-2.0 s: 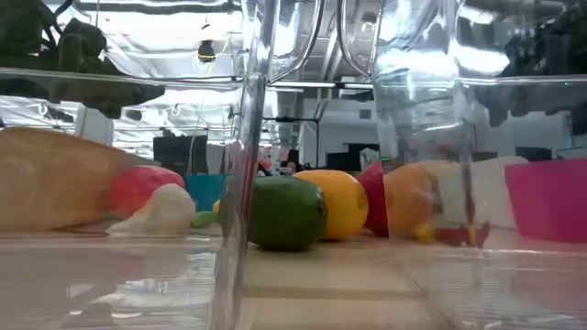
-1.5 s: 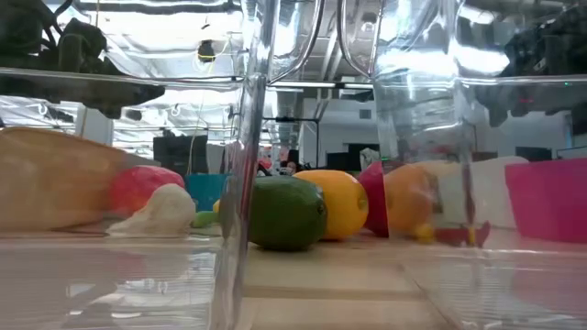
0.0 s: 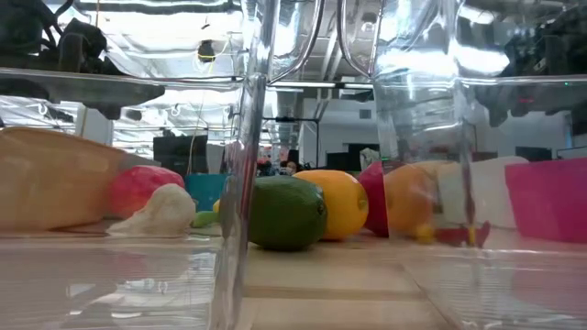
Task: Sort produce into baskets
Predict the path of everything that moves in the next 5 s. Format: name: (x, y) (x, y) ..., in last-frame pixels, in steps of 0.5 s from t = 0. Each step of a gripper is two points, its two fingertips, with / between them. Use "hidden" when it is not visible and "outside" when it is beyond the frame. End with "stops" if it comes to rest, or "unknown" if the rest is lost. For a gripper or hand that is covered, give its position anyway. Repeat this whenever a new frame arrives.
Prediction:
robot's left gripper: (162, 93)/(162, 93) (163, 94)/(163, 94) (161, 105)/(164, 92) (161, 98)/(164, 69) (159, 67)/(174, 41) (178, 78)/(203, 66) (173, 135)/(202, 127) (150, 176)/(182, 175) (135, 192)/(167, 194) (139, 194)/(167, 194) (138, 193)/(158, 194)

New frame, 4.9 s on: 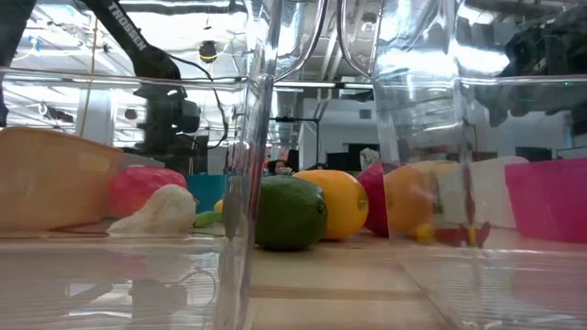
red chili pepper: hidden hidden hidden hidden hidden hidden (141, 149) (122, 126) (69, 124) (29, 130) hidden
clear plastic container: (127, 170) (140, 170) (146, 170) (151, 170) stops
robot's left gripper: (139, 193)/(161, 194) (142, 195)/(160, 195) (149, 195)/(166, 195) (148, 199)/(166, 198) (153, 200)/(167, 199) (157, 199)/(166, 198) (155, 162)/(164, 160) (141, 129)/(147, 127) (87, 136)/(89, 135) (84, 148)/(86, 146) (87, 150)/(91, 147)

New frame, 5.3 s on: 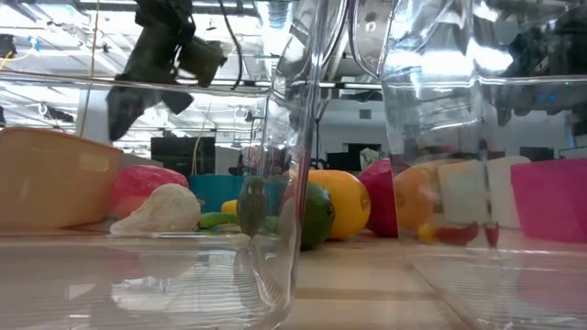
yellow corn cob: (237, 209) (237, 209) (237, 209) (237, 209) (237, 209) (237, 209) (237, 209) (237, 209) (263, 183) (315, 129) (345, 100)
robot's left gripper: (115, 139)/(121, 134) (192, 126)/(202, 117) (204, 121)/(212, 110) (216, 113)/(222, 100) (256, 114)/(262, 103) (250, 182)/(256, 179) (242, 215)/(246, 215) (243, 216)/(245, 216) (261, 195)/(263, 193) (292, 132)/(295, 129) (340, 107)/(346, 104)

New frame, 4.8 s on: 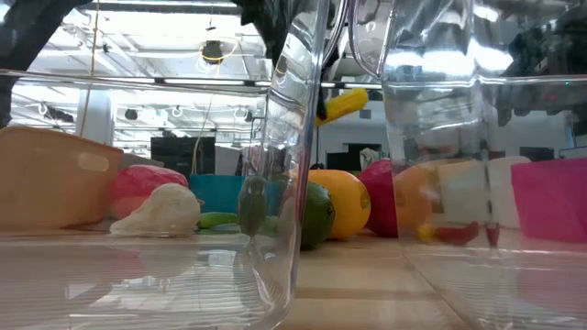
yellow corn cob: (334, 108) (361, 87) hidden hidden hidden hidden hidden hidden hidden hidden hidden
robot's left gripper: (320, 122)/(324, 119) (356, 99)/(362, 95) (354, 132)/(363, 129) (347, 130)/(359, 126) (312, 81)/(322, 72) (268, 75)/(276, 61) (271, 72)/(276, 62) (258, 94)/(263, 84) (203, 132)/(198, 128) (189, 166)/(170, 162) (200, 181)/(174, 181)

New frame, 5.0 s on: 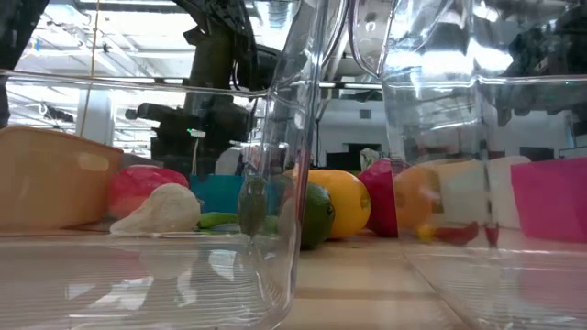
red chili pepper: hidden hidden hidden hidden hidden (196, 182) (195, 144) hidden hidden hidden hidden
robot's left gripper: (200, 181)/(174, 181) (176, 200)/(146, 198) (178, 200)/(150, 202) (186, 199)/(159, 203) (181, 204)/(161, 205) (190, 196)/(179, 197) (196, 142)/(187, 140) (155, 106)/(148, 103) (85, 131)/(78, 130) (75, 145)/(60, 141) (100, 133)/(86, 110)

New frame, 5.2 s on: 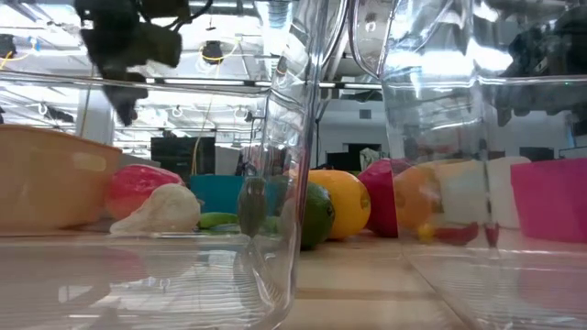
red tomato: (144, 193) (144, 193) (144, 193) (144, 193) (144, 193) (140, 190) (141, 190) (162, 174) (237, 123) (266, 119) (268, 120)
robot's left gripper: (130, 123)/(122, 99) (183, 108)/(181, 79) (206, 118)/(195, 83) (205, 126)/(186, 109) (193, 130)/(163, 119) (165, 187)/(119, 198) (168, 187)/(126, 200) (179, 171)/(146, 179) (255, 114)/(245, 113) (264, 121)/(271, 121) (261, 123)/(270, 121)

